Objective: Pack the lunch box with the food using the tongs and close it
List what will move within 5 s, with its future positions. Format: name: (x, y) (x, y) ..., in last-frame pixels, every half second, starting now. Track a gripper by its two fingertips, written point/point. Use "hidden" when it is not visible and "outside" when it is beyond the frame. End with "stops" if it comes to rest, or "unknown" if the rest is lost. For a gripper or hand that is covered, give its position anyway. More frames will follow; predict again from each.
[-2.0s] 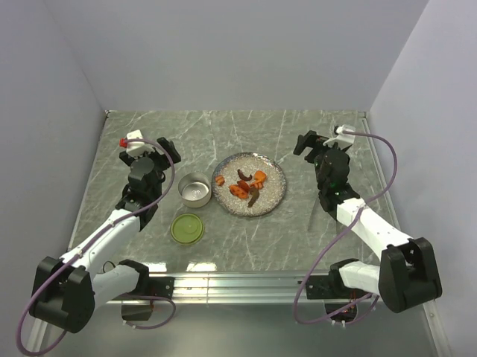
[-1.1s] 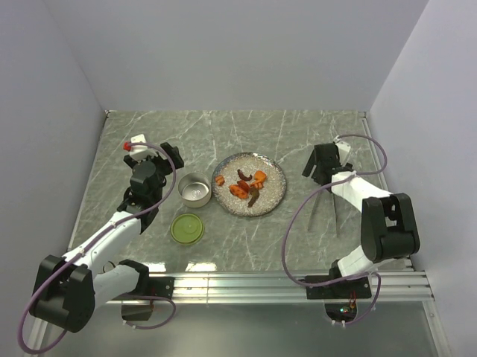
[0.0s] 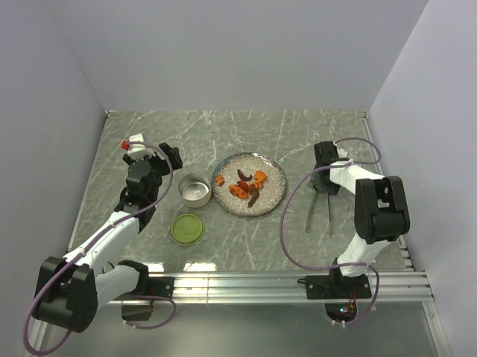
metal tongs: (321, 205) (315, 199) (310, 183) (288, 174) (261, 174) (251, 175) (253, 176) (253, 176) (253, 173) (237, 163) (208, 165)
long brown food piece: (253, 197) (253, 197) (253, 197) (253, 197) (253, 197) (253, 197) (254, 198) (254, 198) (253, 196) (237, 185) (211, 188)
robot's right gripper: (317, 188)/(331, 193) (314, 178)/(325, 181) (306, 172)/(319, 175) (293, 166)/(305, 166) (251, 169)/(262, 163) (247, 169)/(259, 164) (245, 170)/(256, 166) (251, 167)/(253, 166) (252, 166)/(254, 165) (235, 155)/(238, 154) (201, 158)/(203, 156)

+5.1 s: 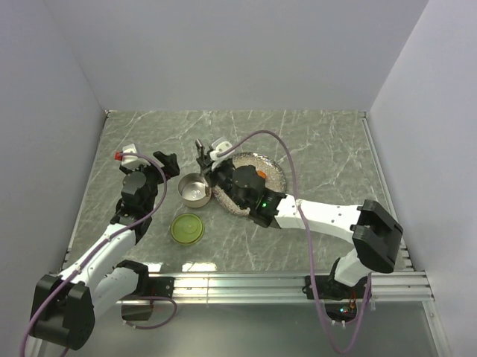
metal tongs: (203, 165) (195, 164) (200, 162) (238, 158) (255, 163) (245, 168) (235, 175) (230, 175) (227, 175) (228, 175) (232, 176)
long brown food piece: (206, 188) (198, 190) (193, 195) stops
robot's right gripper: (198, 158)/(200, 156) (186, 158)/(191, 155) (185, 158)/(194, 151) (228, 151)/(239, 147) (250, 156)/(261, 154) (240, 162)/(250, 157) (230, 171)/(239, 164) (222, 173)/(230, 165) (218, 172)/(226, 164) (218, 170)/(226, 162) (223, 171)/(231, 163)

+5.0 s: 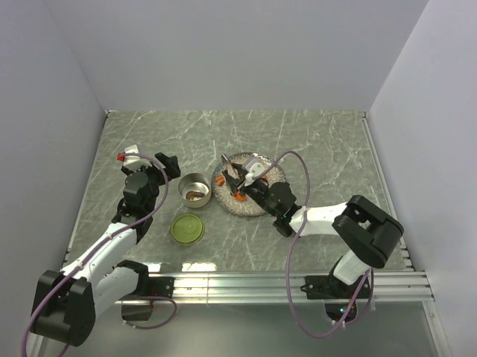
metal tongs: (232, 176) (236, 175) (238, 174) (224, 154) (204, 160) (199, 158) (196, 153) (216, 157) (243, 157) (252, 161) (249, 163)
orange chicken wing: (238, 195) (239, 194) (240, 197) (225, 178) (208, 183) (201, 184) (197, 189) stops
robot's right gripper: (223, 171)/(231, 163) (229, 170)/(236, 165) (233, 170)/(237, 167) (218, 150)/(222, 147) (197, 156)/(200, 152) (188, 155)/(193, 149) (186, 152)/(195, 143) (207, 153)/(216, 146) (238, 156)/(247, 150) (247, 157)/(257, 151) (243, 158)/(253, 152)

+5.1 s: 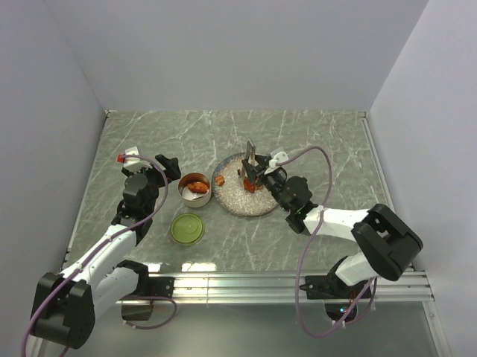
metal tongs: (248, 164) (244, 160) (232, 153) (204, 156) (192, 157) (196, 157) (223, 155) (253, 155) (262, 160) (261, 163) (259, 164)
red meat slice: (249, 185) (247, 183) (235, 177) (208, 178) (198, 186) (196, 193) stops
robot's right gripper: (243, 160)/(252, 154) (241, 158)/(247, 154) (230, 145)/(235, 142) (196, 155)/(200, 150) (184, 157)/(190, 149) (186, 155)/(194, 147) (215, 152)/(225, 146) (250, 154)/(261, 151) (257, 156)/(268, 154) (255, 158)/(267, 155) (256, 159)/(263, 157)

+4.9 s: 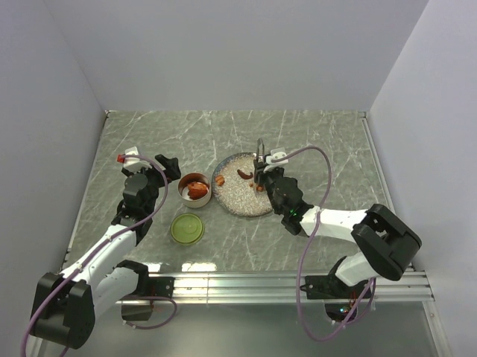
metal tongs: (259, 164) (253, 158) (214, 145) (194, 152) (201, 153) (215, 152) (220, 152) stops
ridged orange food piece: (256, 187) (254, 184) (215, 173) (202, 181) stops
robot's right gripper: (255, 159)/(264, 157) (249, 154)/(255, 151) (208, 142)/(214, 138) (186, 153)/(193, 146) (188, 153)/(196, 146) (207, 150)/(216, 144) (213, 149)/(222, 144) stops

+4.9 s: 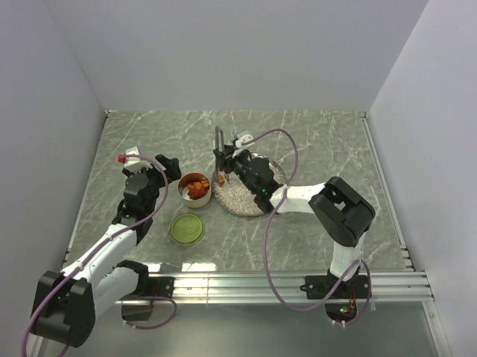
metal tongs: (221, 154) (222, 151) (208, 151) (191, 157) (200, 158) (223, 156) (237, 147) (236, 144) (236, 149) (236, 147) (201, 151)
small orange meat chunk: (221, 180) (224, 177) (210, 176) (194, 181) (190, 187) stops
curved dark red food piece: hidden hidden hidden hidden hidden hidden (244, 176) (244, 176) (244, 176) (243, 174) (210, 175)
robot's right gripper: (215, 150)/(223, 146) (216, 149)/(222, 146) (205, 150)/(211, 145) (184, 155)/(191, 149) (185, 155)/(193, 148) (220, 151)/(229, 145) (231, 146)/(239, 140) (228, 141)/(236, 135) (230, 145)/(236, 140) (231, 142)/(236, 139) (199, 147)/(203, 142)

